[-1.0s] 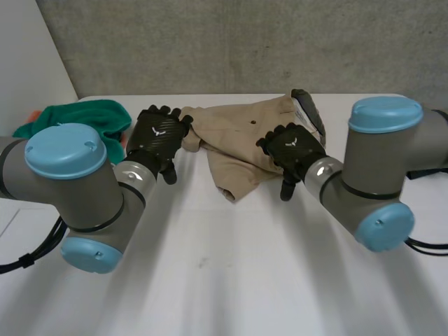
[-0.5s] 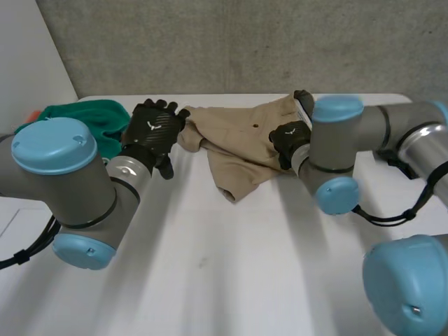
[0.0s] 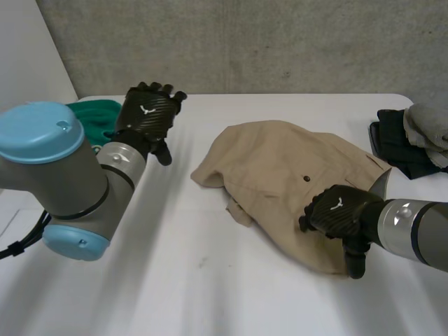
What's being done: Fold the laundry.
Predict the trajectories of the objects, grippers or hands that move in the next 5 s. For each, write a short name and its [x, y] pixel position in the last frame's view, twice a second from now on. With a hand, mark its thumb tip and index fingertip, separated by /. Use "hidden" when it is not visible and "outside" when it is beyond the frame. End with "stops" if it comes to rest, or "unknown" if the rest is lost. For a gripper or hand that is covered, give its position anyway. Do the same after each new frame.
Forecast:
khaki shorts: [294, 189] [294, 191] [290, 184] [298, 165] [234, 98] [230, 157] [227, 192] [227, 192] [227, 192] [227, 192] [224, 195]
left robot hand: [166, 162]/[183, 94] [186, 183]/[206, 122] [180, 178]/[199, 116] [202, 169]/[213, 139] outside outside [119, 81]/[110, 23] [127, 133]/[131, 76] [136, 184]/[151, 129] [185, 245]/[215, 190] [169, 242]/[191, 187]
right robot hand: [356, 275]/[302, 225] [305, 230]/[293, 178] [294, 188]/[281, 165] [321, 130]/[300, 105] outside outside [289, 109]/[274, 45] [303, 163]/[280, 108] [318, 217]/[286, 170] [326, 234]/[291, 192] [324, 233]/[291, 191]

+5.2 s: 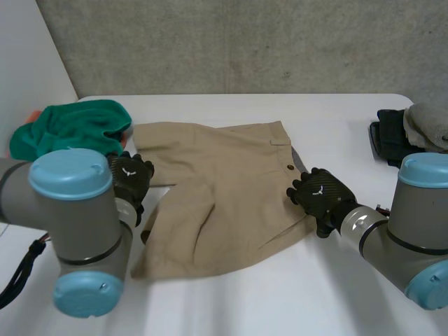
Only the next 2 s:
khaki shorts: [221, 196] [221, 197] [221, 194] [225, 190] [242, 220]
left robot hand: [137, 223]/[151, 167] [161, 270]/[191, 213] [157, 278]/[183, 231] [135, 223]/[160, 176] [134, 252]/[164, 210]
right robot hand: [323, 234]/[289, 192] [328, 220]/[300, 190] [328, 222]/[301, 193] [346, 220]/[325, 205] [357, 249]/[330, 234]

